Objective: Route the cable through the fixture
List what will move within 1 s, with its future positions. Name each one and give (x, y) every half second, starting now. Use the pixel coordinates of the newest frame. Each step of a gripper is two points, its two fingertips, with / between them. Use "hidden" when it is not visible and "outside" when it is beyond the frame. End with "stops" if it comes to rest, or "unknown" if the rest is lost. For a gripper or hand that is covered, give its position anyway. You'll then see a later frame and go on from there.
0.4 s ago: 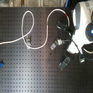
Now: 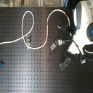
robot's right gripper: (73, 39)/(74, 38) (75, 39)/(75, 38) (75, 37)/(75, 36)

